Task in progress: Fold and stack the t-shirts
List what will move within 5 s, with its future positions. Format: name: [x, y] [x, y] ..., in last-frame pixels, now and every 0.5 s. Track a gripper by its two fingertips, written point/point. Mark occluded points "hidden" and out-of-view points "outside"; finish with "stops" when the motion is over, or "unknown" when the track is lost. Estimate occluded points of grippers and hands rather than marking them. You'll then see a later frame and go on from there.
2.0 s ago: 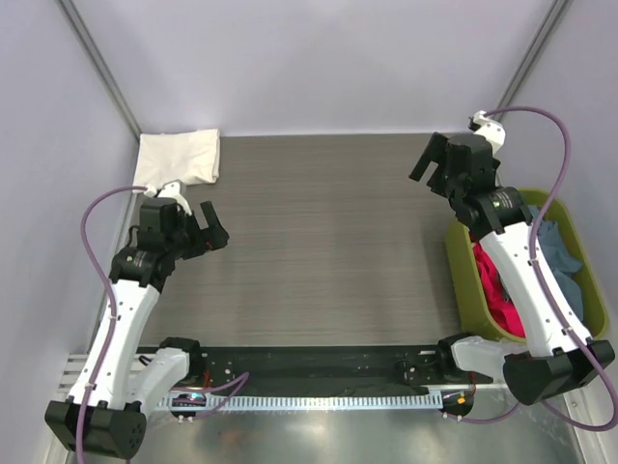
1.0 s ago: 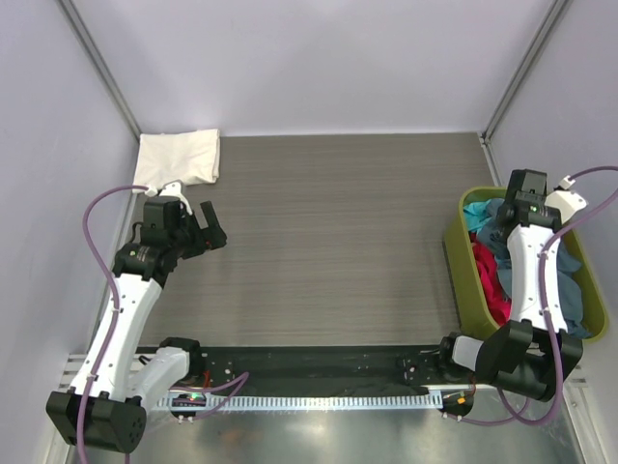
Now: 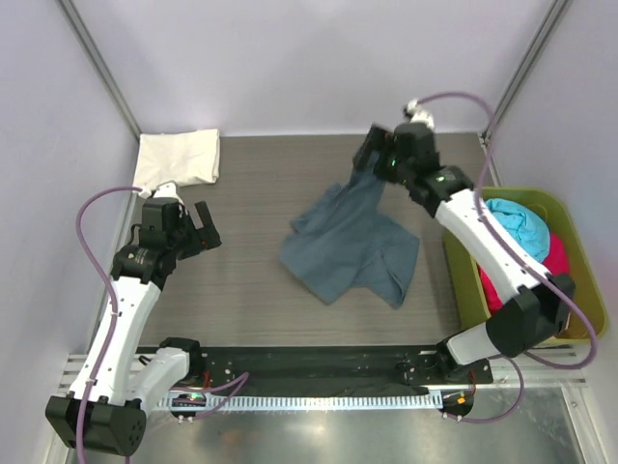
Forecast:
slate blue t-shirt: [351, 244] [353, 242] [353, 242] [352, 242] [344, 247] stops
robot's left gripper: [184, 245]/[218, 234] [222, 252]/[252, 243] [276, 273]/[300, 267] [306, 268]/[306, 268] [276, 255]/[276, 255] [271, 268]/[271, 268] stops
robot's right gripper: [357, 159]/[389, 169] [385, 219]/[417, 231] [393, 243]/[425, 258] [388, 264]/[417, 275] [380, 250]/[402, 256] [371, 245]/[391, 251] [377, 249]/[381, 250] [384, 249]/[388, 250] [377, 253]/[388, 256] [375, 254]/[383, 256] [377, 250]/[384, 252]

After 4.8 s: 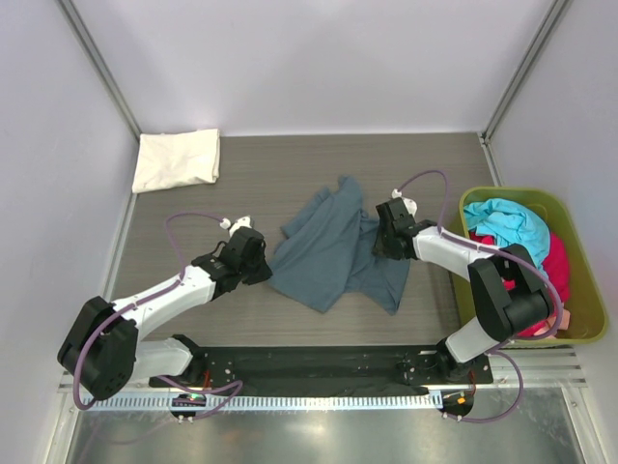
slate blue t-shirt: [340, 249] [339, 250] [332, 250] [310, 240] [314, 235] [313, 258] [309, 274] [309, 274] [320, 248] [325, 235] [325, 235]
robot's left gripper: [269, 271]/[270, 271] [269, 272]/[269, 272] [263, 262]/[263, 262] [192, 211]/[192, 211] [94, 160]/[94, 160] [181, 152]/[185, 151] [189, 214]/[218, 199] [216, 254]/[239, 238] [227, 211]/[248, 196] [202, 216]/[228, 198] [211, 271]/[226, 259]
robot's right gripper: [376, 251]/[384, 254] [379, 251]/[382, 252] [388, 242]/[388, 242] [459, 174]/[459, 174] [546, 113]/[546, 113] [410, 110]/[418, 114] [381, 157]/[410, 168] [356, 219]/[384, 226] [359, 174]/[384, 183] [358, 167]/[384, 176] [375, 204]/[405, 214]

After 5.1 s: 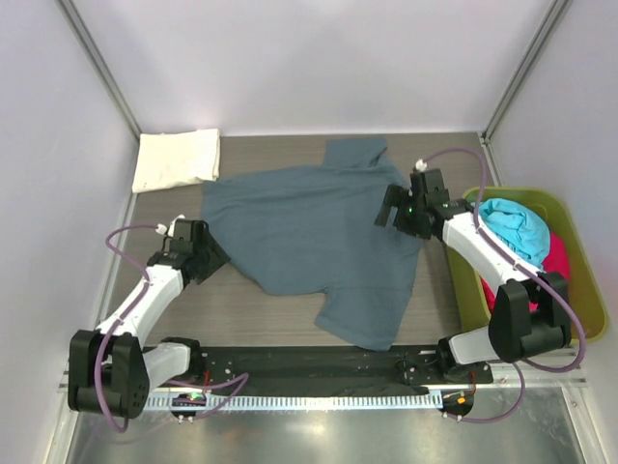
slate blue t-shirt: [325, 235] [325, 235] [325, 235] [325, 235] [324, 235] [323, 235] [323, 234] [312, 220] [314, 208] stops
robot's left gripper: [212, 271]/[226, 259] [209, 267]/[218, 259] [213, 257]/[217, 253] [207, 244]/[207, 244] [192, 252]/[192, 251] [193, 255]/[193, 255] [194, 256]/[194, 256] [196, 244]/[196, 244] [194, 226]/[194, 226] [188, 236]/[209, 212] [196, 274]/[214, 249]
robot's right gripper: [377, 221]/[406, 231] [379, 237]/[408, 245] [379, 239]/[407, 248] [379, 242]/[408, 251] [363, 296]/[394, 303] [370, 335]/[400, 338] [377, 331]/[378, 331] [374, 249]/[374, 249] [378, 182]/[378, 182] [369, 183]/[398, 190] [386, 232]/[414, 242]

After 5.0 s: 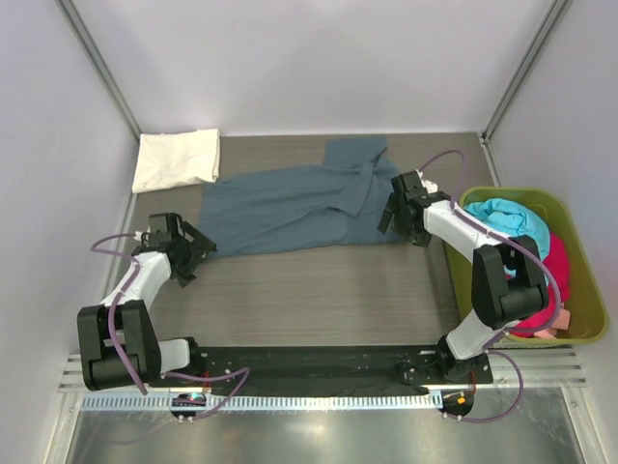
slate blue t-shirt: [313, 206] [313, 206] [310, 203] [313, 210] [317, 231] [318, 246] stops
robot's left gripper: [196, 274]/[214, 249] [195, 265]/[212, 240] [205, 242]/[205, 242] [178, 208]/[178, 208] [189, 277]/[189, 276] [171, 270]/[182, 241] [168, 257]/[192, 233] [170, 259]/[195, 236] [172, 259]/[197, 236] [169, 260]/[193, 236] [179, 221]/[200, 203]
robot's right gripper: [386, 232]/[414, 242] [391, 226]/[415, 238] [399, 229]/[400, 229] [416, 196]/[417, 196] [420, 263]/[421, 263] [402, 264]/[425, 281] [366, 177]/[394, 186] [366, 149]/[394, 152] [373, 156]/[400, 160] [379, 159]/[379, 159] [371, 177]/[371, 177]

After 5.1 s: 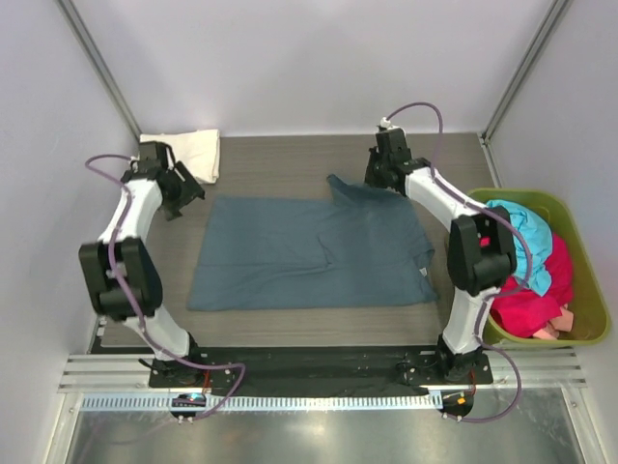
slate blue t-shirt: [316, 251] [313, 254] [312, 255] [312, 255] [312, 255] [310, 256] [310, 263] [312, 267] [311, 266] [305, 263] [309, 258]
robot's left gripper: [183, 213]/[202, 197] [202, 199]/[218, 191] [207, 200]/[221, 194] [216, 197]/[226, 193] [225, 195]/[225, 195] [214, 196]/[215, 196] [210, 208]/[211, 208] [194, 242]/[205, 234] [205, 225]/[227, 210] [241, 250]/[263, 241] [276, 271]/[295, 261]
robot's right gripper: [367, 181]/[367, 181] [357, 225]/[357, 225] [363, 230]/[363, 230] [366, 232]/[366, 232] [371, 224]/[371, 224] [390, 215]/[391, 215] [413, 233]/[413, 233] [413, 252]/[435, 263] [387, 250]/[414, 262] [362, 249]/[388, 258] [323, 187]/[345, 194]

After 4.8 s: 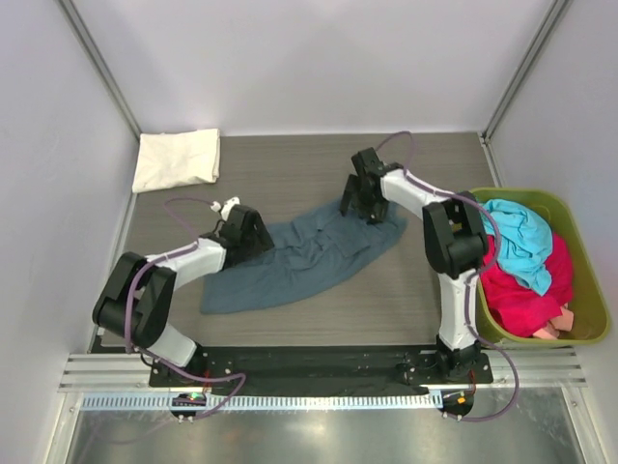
slate blue t-shirt: [302, 258] [320, 257] [324, 254] [324, 252] [324, 252] [324, 252] [324, 252] [320, 225] [319, 210] stops
robot's left gripper: [251, 258]/[271, 248] [303, 311]/[323, 303] [281, 313]/[305, 307] [266, 309]/[291, 304] [264, 329]/[284, 325] [271, 333]/[286, 329] [280, 333]/[280, 333] [285, 272]/[285, 272] [280, 215]/[280, 215] [273, 184]/[293, 174] [253, 230]/[275, 218]
robot's right gripper: [343, 216]/[368, 223] [308, 171]/[331, 177] [299, 163]/[321, 169] [336, 161]/[365, 169] [364, 305]/[393, 309] [367, 331]/[382, 333] [372, 337]/[372, 337] [349, 267]/[349, 267] [354, 206]/[355, 206] [339, 178]/[364, 183] [355, 209]/[382, 215]

